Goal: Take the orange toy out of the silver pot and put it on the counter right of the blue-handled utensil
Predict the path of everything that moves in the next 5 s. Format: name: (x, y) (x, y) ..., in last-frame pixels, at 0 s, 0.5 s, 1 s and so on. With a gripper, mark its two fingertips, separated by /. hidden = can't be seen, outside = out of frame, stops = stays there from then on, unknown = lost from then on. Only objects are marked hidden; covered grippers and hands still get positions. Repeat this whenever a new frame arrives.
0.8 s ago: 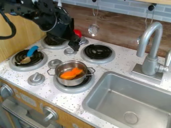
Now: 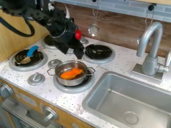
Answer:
orange toy fish: (71, 74) (71, 74) (71, 74) (70, 74) (71, 59) (74, 42) (69, 32) (49, 38) (46, 46) (46, 51) (48, 52)
black robot gripper: (65, 54)/(80, 59) (64, 61)/(79, 65) (63, 68)/(78, 72) (63, 73)/(76, 77) (65, 59)/(77, 63) (67, 42)/(79, 45) (63, 30)/(74, 34) (44, 37)/(54, 40) (41, 46)/(50, 49) (41, 51)/(50, 53) (43, 52)/(53, 55)

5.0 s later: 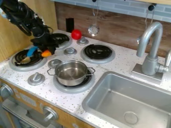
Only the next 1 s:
orange toy fish: (48, 52) (50, 55) (51, 55)
black robot gripper: (43, 52)/(53, 55) (44, 52)/(55, 53) (40, 40)/(53, 42)

